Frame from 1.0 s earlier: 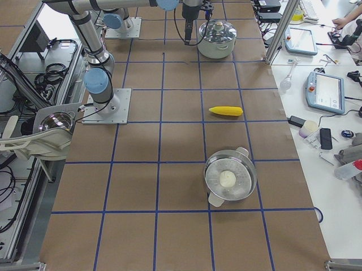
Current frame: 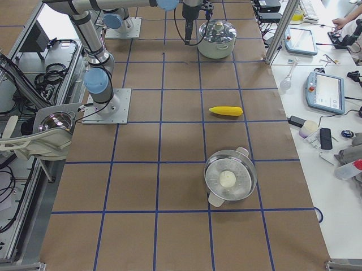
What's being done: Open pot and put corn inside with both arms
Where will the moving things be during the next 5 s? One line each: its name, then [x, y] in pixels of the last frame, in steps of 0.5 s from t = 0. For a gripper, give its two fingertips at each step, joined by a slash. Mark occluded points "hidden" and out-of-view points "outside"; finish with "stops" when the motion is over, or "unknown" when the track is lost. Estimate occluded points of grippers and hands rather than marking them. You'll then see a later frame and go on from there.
yellow corn cob: [226, 111] [226, 111] [226, 111] [226, 111] [226, 111] [226, 111] [226, 111] [226, 111] [226, 111] [226, 111] [228, 102]
left gripper: [187, 45]/[188, 41] [187, 45]/[188, 41] [187, 45]/[188, 41] [190, 49]/[191, 44] [193, 52]/[193, 47] [200, 68]/[201, 63] [210, 92]/[211, 87] [215, 104]/[216, 99] [217, 110]/[218, 105] [219, 113]/[220, 108] [223, 105]/[224, 99]
right gripper: outside outside outside outside outside outside [214, 16]/[214, 12] [216, 20]/[216, 16] [218, 25]/[218, 21] stops

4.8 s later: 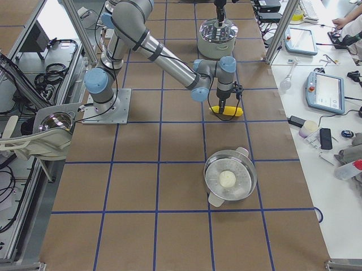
yellow corn cob: [226, 111] [232, 87] [235, 62] [220, 26] [217, 25] [216, 28] [217, 33] [217, 38] stops
glass pot lid: [219, 29] [216, 20] [213, 12] hidden hidden hidden hidden [197, 20] stops
left gripper: [221, 113]/[222, 108] [226, 90]/[227, 85] [230, 65]/[231, 60] [216, 30]/[216, 25] [213, 29]/[212, 24] [214, 30]/[212, 25] [216, 31]/[215, 27] [218, 34]/[216, 30] [207, 40]/[206, 36] [200, 44]/[200, 39] [197, 44]/[197, 40]

